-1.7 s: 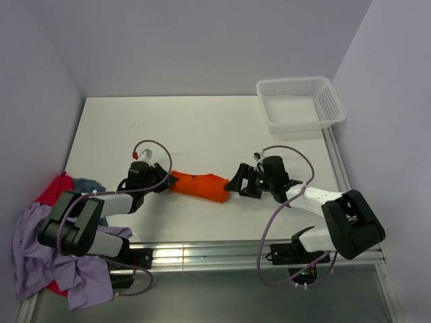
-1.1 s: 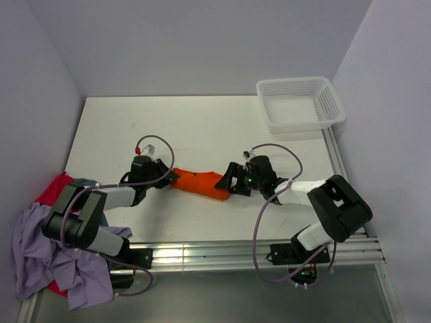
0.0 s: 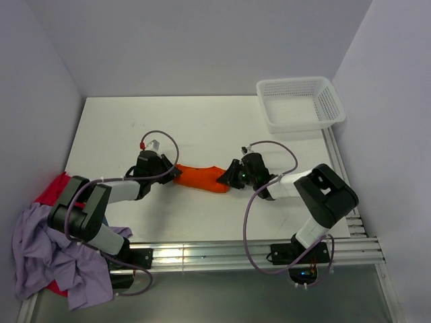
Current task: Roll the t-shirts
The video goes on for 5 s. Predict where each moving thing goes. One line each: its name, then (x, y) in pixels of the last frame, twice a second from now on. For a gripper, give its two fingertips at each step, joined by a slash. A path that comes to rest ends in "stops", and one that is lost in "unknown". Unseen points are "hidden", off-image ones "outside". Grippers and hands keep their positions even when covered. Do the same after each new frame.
rolled orange t-shirt: (201, 178) (228, 151) (254, 124) (264, 116) (258, 125) (252, 133) (250, 138) (251, 139) (252, 139) stops
white plastic basket: (300, 104) (299, 104) (299, 104) (292, 109) (276, 116) (261, 123) (255, 127) stops
robot's left gripper: (179, 173)/(181, 172) (194, 135)/(196, 133) (251, 83)/(253, 82) (256, 111)/(258, 111) (213, 110)/(215, 110) (225, 129)/(228, 129) (229, 133)/(231, 132) (230, 134)/(233, 134) (224, 139)/(235, 137) (228, 133)/(237, 131) (230, 129)/(239, 128)
robot's right gripper: (218, 180)/(220, 181) (235, 138)/(238, 139) (279, 98)/(282, 100) (265, 122)/(267, 123) (232, 132)/(234, 133) (261, 133)/(264, 135) (264, 138)/(266, 140) (266, 138)/(269, 140) (266, 135)/(274, 139) (262, 133)/(278, 141) (268, 129)/(282, 135)

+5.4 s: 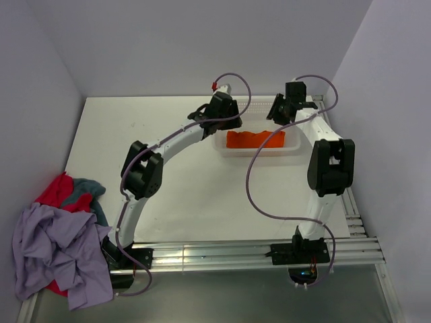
rolled orange t-shirt: (255, 140) (255, 140) (256, 141) (256, 143) (253, 145) (254, 144) (263, 133) (276, 126) stops
white plastic basket: (257, 128) (257, 128) (256, 128) (256, 129) (254, 131) (255, 129) (266, 120) (279, 113) stops
robot's left gripper: (231, 124)/(241, 123) (225, 118)/(236, 117) (201, 125)/(212, 122) (209, 135)/(219, 131) (215, 132)/(217, 131) (215, 131)/(217, 130) (226, 120)/(228, 119) (234, 120)/(249, 113) (190, 107)/(209, 100) (156, 160)/(175, 157) (138, 178)/(156, 173)
robot's right gripper: (267, 118)/(274, 122) (251, 131)/(259, 133) (252, 137)/(260, 139) (250, 140)/(259, 141) (246, 146)/(255, 146) (245, 145)/(263, 146) (264, 101)/(286, 108) (262, 115)/(283, 121) (269, 123)/(290, 126) (274, 159)/(293, 160) (274, 168)/(293, 171)

